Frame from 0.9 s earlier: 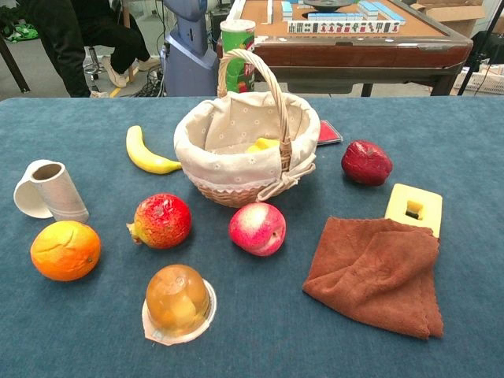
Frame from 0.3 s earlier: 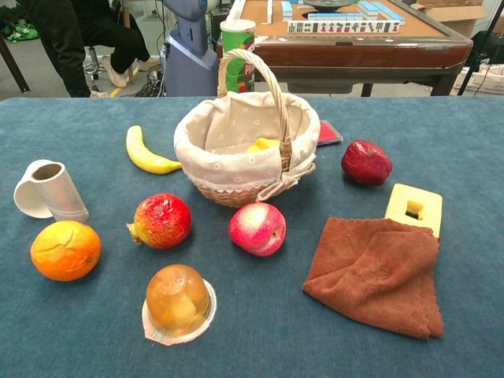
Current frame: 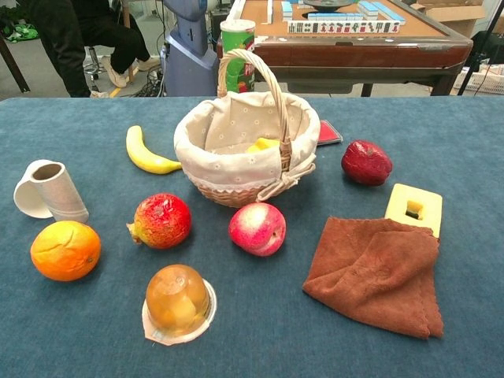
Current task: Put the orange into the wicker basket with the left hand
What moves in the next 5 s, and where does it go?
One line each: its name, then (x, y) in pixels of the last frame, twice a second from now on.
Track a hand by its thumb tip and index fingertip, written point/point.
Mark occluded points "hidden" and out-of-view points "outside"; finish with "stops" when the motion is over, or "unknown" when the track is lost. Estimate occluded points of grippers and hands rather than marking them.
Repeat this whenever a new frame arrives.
orange: (65, 250) (65, 250) (65, 250) (65, 250) (68, 247) (69, 211) (104, 130) (172, 113) (206, 142) (227, 164) (229, 170)
left robot hand: outside (0, 256)/(9, 167) (17, 274)/(90, 193) (34, 280)/(102, 209) (49, 274)/(105, 213) (53, 239)/(100, 184) (91, 159)/(129, 97) (162, 133)/(192, 72) (188, 131)/(218, 55) (165, 134)/(195, 49) (107, 139)/(138, 56)

